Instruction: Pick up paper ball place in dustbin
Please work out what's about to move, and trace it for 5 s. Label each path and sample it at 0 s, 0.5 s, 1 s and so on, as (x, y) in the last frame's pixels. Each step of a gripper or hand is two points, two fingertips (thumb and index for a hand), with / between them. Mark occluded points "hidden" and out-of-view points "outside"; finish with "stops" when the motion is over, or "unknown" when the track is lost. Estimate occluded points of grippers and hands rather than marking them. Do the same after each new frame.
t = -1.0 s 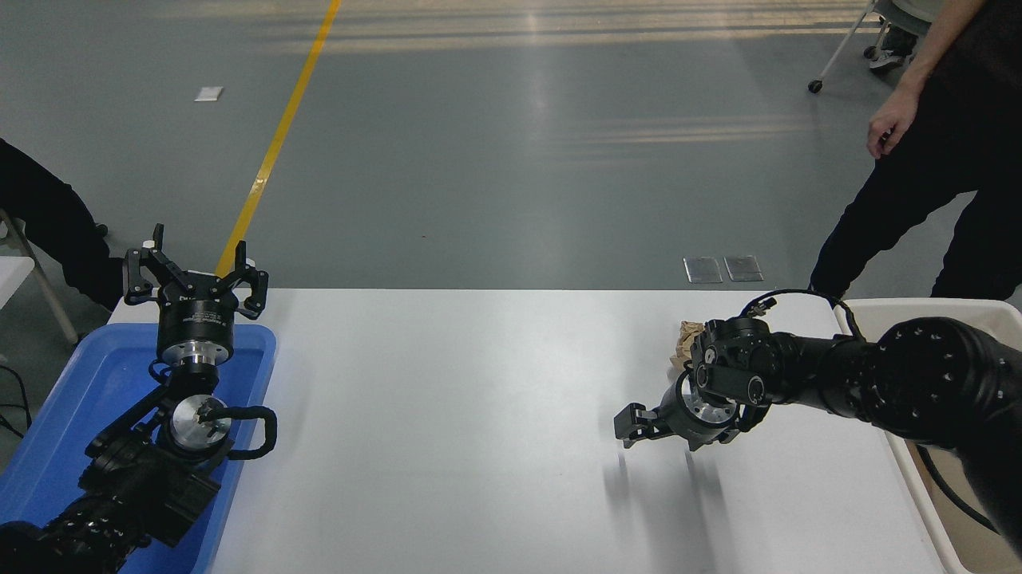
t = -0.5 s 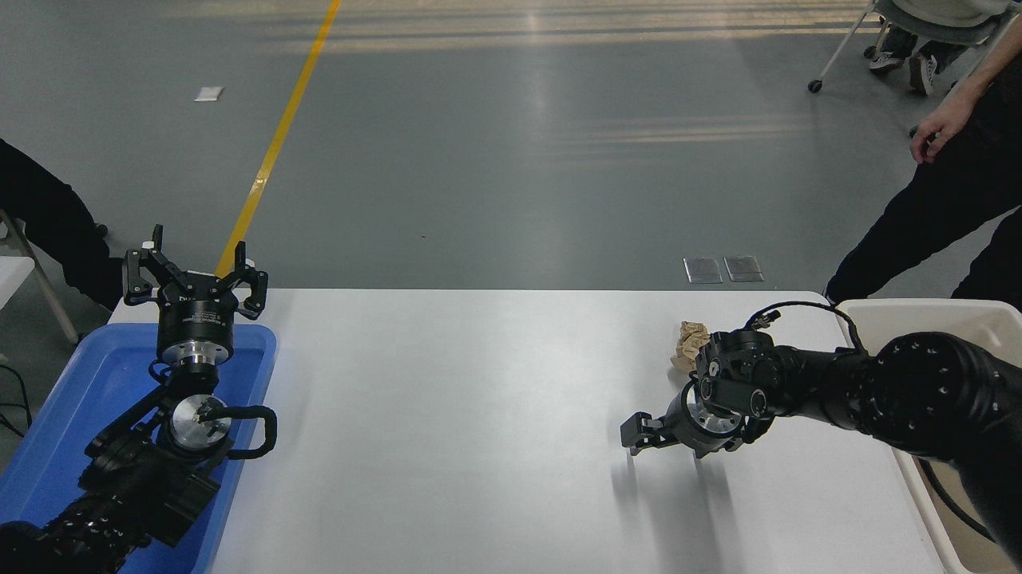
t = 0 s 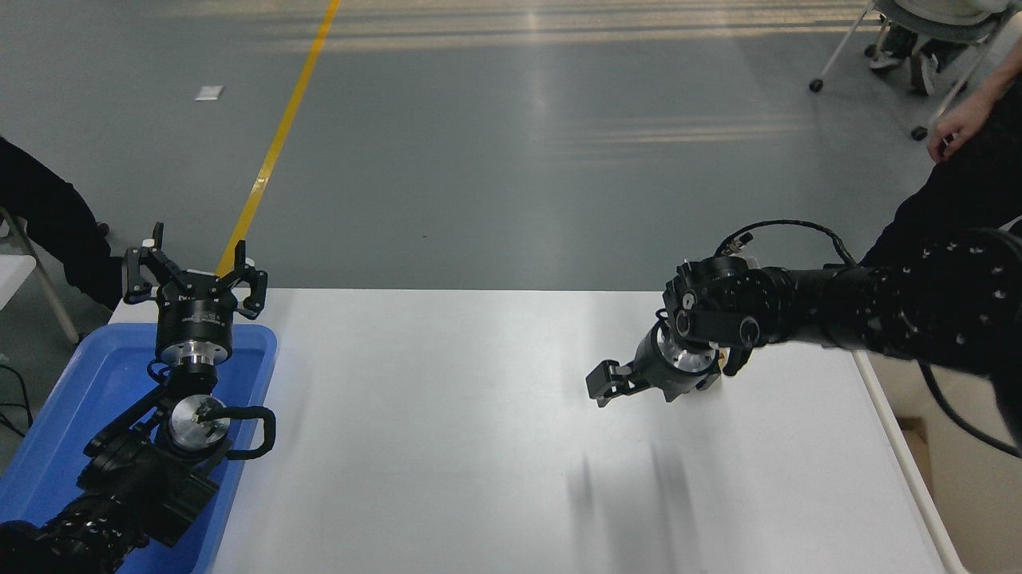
crumpled brown paper ball: (698, 351) (698, 351) (698, 351) (698, 351) (698, 351) (698, 351) (698, 351) (692, 348) (691, 352) (702, 349) (758, 301)
human hand on the left: (945, 156)/(936, 161) outside (886, 136)/(874, 140) (897, 131)/(885, 134) (926, 156)/(913, 159) (934, 156)/(923, 159) stops
robot's right gripper: (611, 409)/(672, 406) (678, 328)/(752, 326) (764, 299)/(850, 304) (747, 242)/(827, 244) (723, 265)/(789, 264) (675, 322)/(734, 328) (668, 338)/(724, 342) (677, 354)/(709, 355) (691, 363)/(705, 362) (702, 370)/(702, 370) (770, 308)/(770, 308)

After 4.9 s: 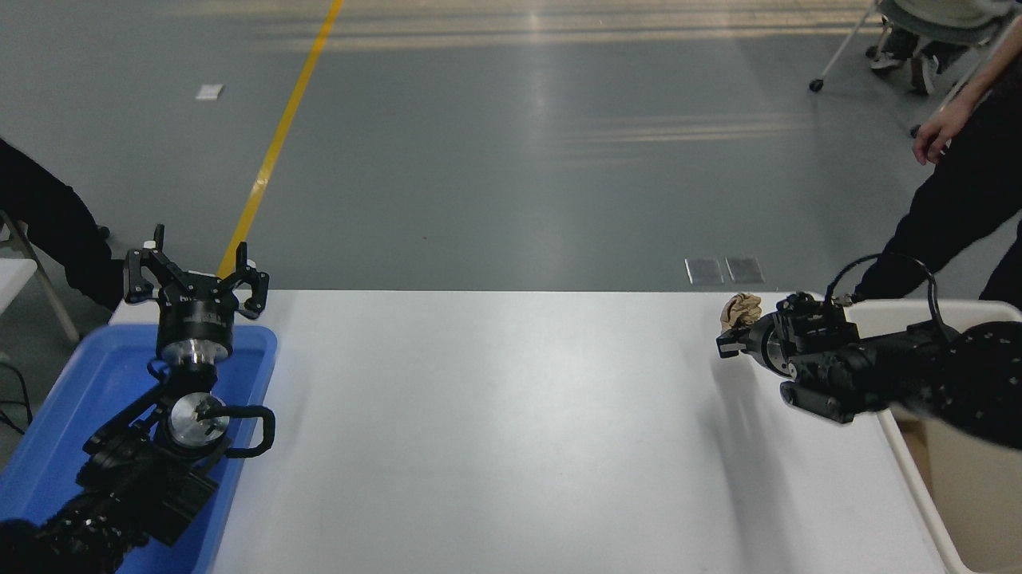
crumpled brown paper ball: (743, 317) (834, 216) (883, 151) hidden hidden hidden (971, 432) hidden hidden hidden hidden
human hand on the left: (931, 159)/(921, 163) (931, 159)/(921, 163) outside outside (938, 169)/(926, 174) (951, 176)/(939, 180) (963, 170)/(953, 171) (944, 192)/(932, 198) (999, 193)/(988, 198) outside (987, 233)/(958, 235)
human hand on the right: outside outside outside outside outside outside outside outside (963, 405)/(969, 426) (980, 550)/(959, 551) outside
robot's right gripper: (753, 324)/(753, 324) (855, 210)/(855, 210) (901, 158)/(901, 158) (1001, 192)/(1001, 192) outside (1013, 402)/(1015, 403) (946, 424)/outside (963, 403)/outside (877, 352)/(956, 358) (700, 332)/(776, 327) (637, 340)/(720, 330)

